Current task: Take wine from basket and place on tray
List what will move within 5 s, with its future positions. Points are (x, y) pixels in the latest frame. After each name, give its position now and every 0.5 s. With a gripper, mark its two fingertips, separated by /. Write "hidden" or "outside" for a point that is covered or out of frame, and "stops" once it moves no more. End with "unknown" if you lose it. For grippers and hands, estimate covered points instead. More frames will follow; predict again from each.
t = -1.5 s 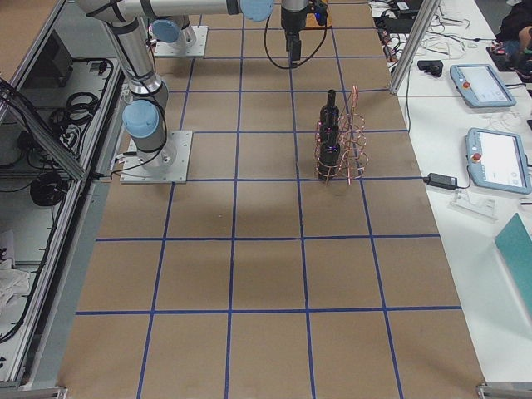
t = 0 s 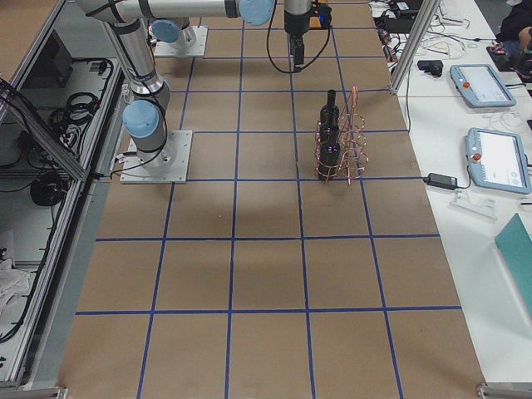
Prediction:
dark wine bottle: (329, 128) (329, 128) (329, 128) (329, 128) (329, 128) (329, 128) (329, 128) (329, 128) (322, 117) (313, 103) (303, 88)
right gripper: (298, 72)/(298, 67) (313, 86)/(312, 81) (328, 99)/(327, 94) (332, 108)/(331, 103) (332, 116)/(331, 110) (332, 121)/(331, 115) (332, 119)/(332, 114) (333, 118)/(333, 113) (325, 102)/(325, 98) (313, 81)/(313, 78) (301, 61)/(301, 57)

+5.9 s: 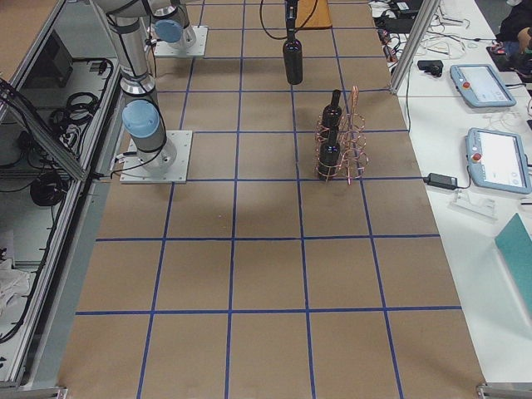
dark wine bottle: (293, 57) (284, 60) (276, 62) (268, 64) stops
right gripper: (291, 32)/(291, 29) (283, 35)/(283, 32) (275, 38)/(275, 35) (267, 41)/(267, 38) (269, 36)/(269, 31) (287, 43)/(287, 38) (299, 55)/(299, 50) (306, 67)/(306, 62) (309, 75)/(309, 70) (307, 77)/(307, 72) (305, 78)/(305, 73)

